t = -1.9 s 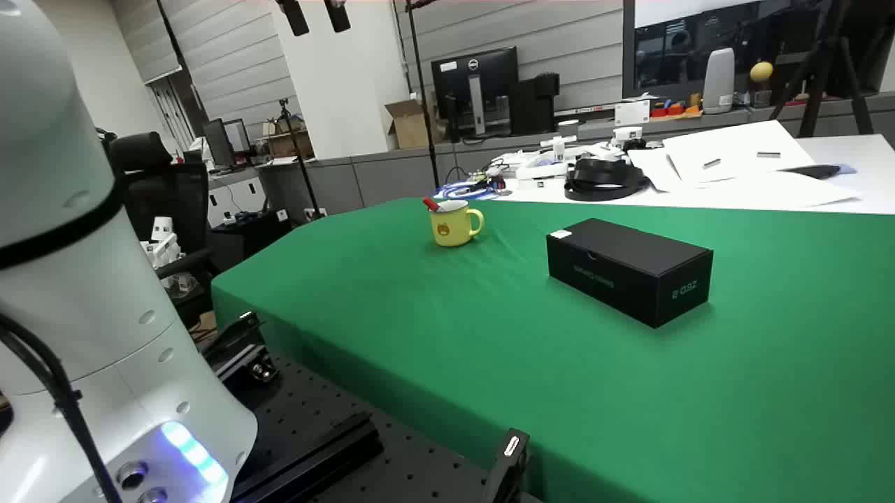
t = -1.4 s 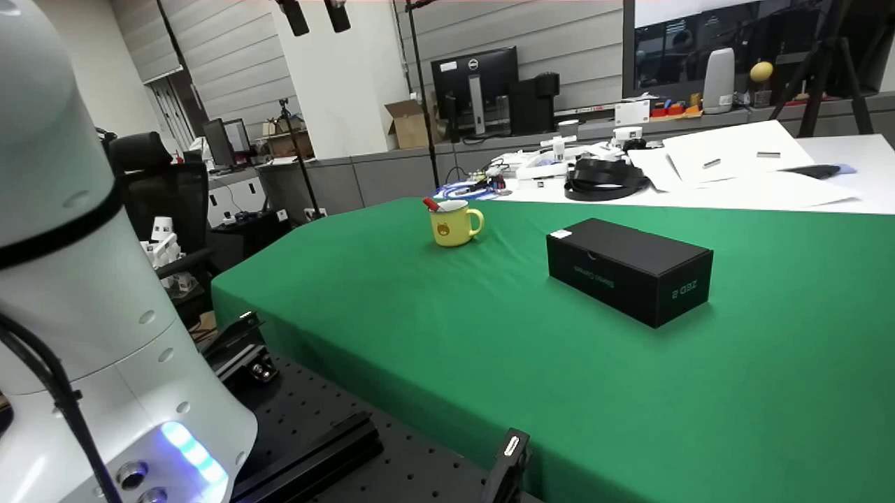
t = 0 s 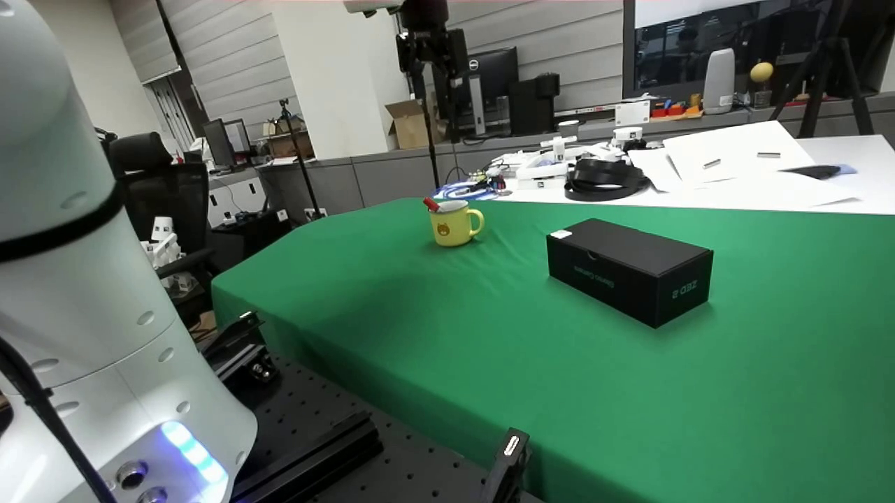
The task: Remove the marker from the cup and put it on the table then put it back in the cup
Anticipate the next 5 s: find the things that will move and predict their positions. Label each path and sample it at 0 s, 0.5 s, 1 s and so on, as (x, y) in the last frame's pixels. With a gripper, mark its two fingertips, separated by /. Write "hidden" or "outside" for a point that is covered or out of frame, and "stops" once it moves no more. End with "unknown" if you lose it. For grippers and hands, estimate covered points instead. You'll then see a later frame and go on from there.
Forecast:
gripper: (454, 101)/(423, 97) (465, 136)/(447, 128) (443, 159)/(441, 147) (417, 171)/(428, 157) (418, 174)/(433, 159) (417, 175)/(433, 160) (422, 192)/(438, 178) (422, 206)/(439, 192) (422, 212)/(433, 204) (422, 210)/(427, 207) (416, 203)/(420, 200)

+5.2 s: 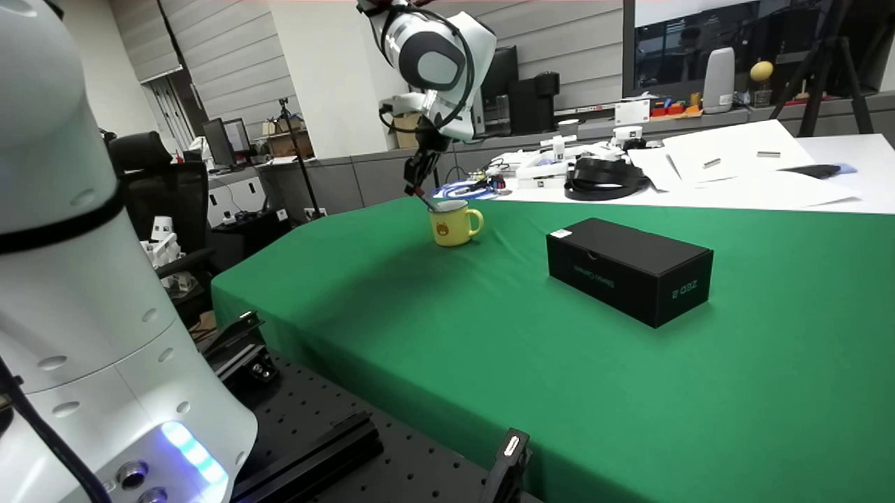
red-capped marker: (432, 207) (438, 204) (444, 201) (454, 223) (466, 258) (470, 285) (469, 295) stops
gripper: (410, 194)/(414, 192) (404, 178)/(408, 176) (417, 187)/(422, 185) (423, 220)/(429, 218) (434, 256)/(441, 253) (441, 272)/(449, 268) (443, 275)/(467, 264) (455, 276)/(485, 260) (470, 285)/(495, 267) (487, 291)/(511, 266) (480, 301)/(505, 274)

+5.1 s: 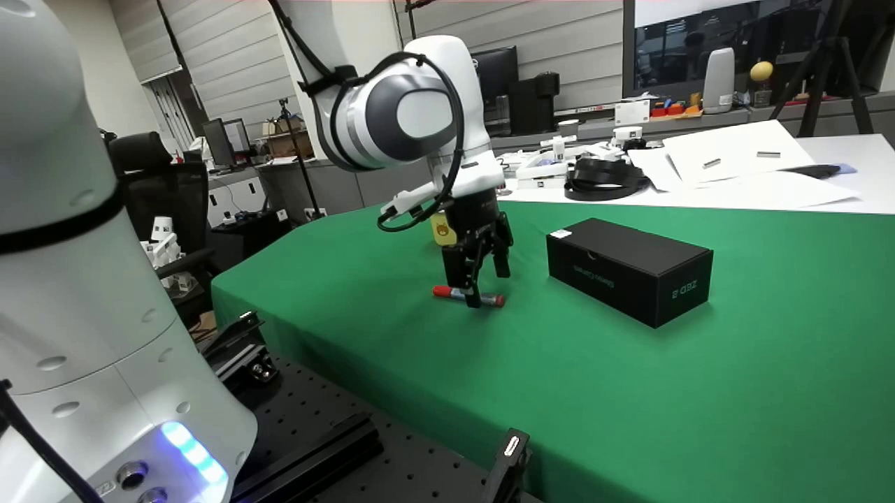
red-capped marker: (468, 296) (468, 296) (468, 296) (466, 289) (465, 265) (466, 228) (468, 191) (467, 179) (464, 186) (460, 198) (457, 207)
gripper: (479, 303)/(504, 276) (473, 306)/(500, 279) (476, 308)/(492, 293) (481, 305)/(488, 298) (484, 270)/(489, 264) (490, 223)/(493, 218) (490, 180)/(490, 175) (484, 165)/(482, 161) (479, 179)/(477, 176) (474, 191)/(472, 188) (468, 196)/(463, 188)

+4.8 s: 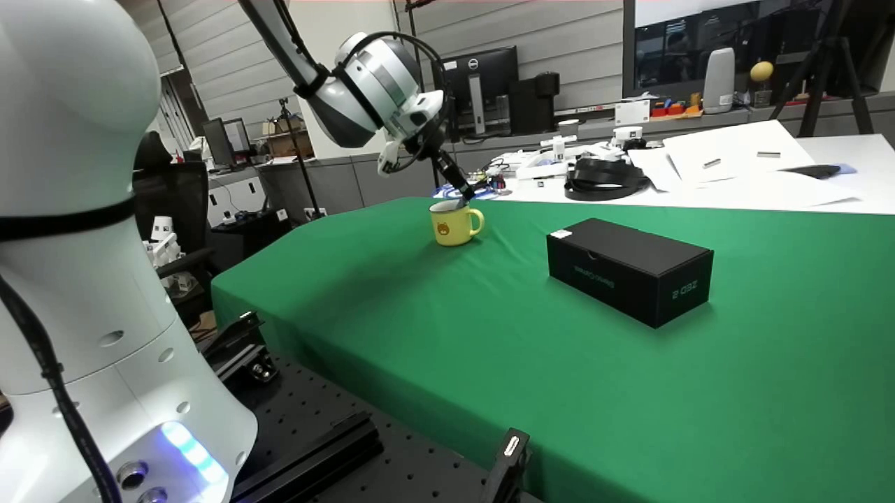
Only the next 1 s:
gripper: (471, 195)/(467, 190) (466, 192)/(460, 179) (462, 179)/(458, 165)

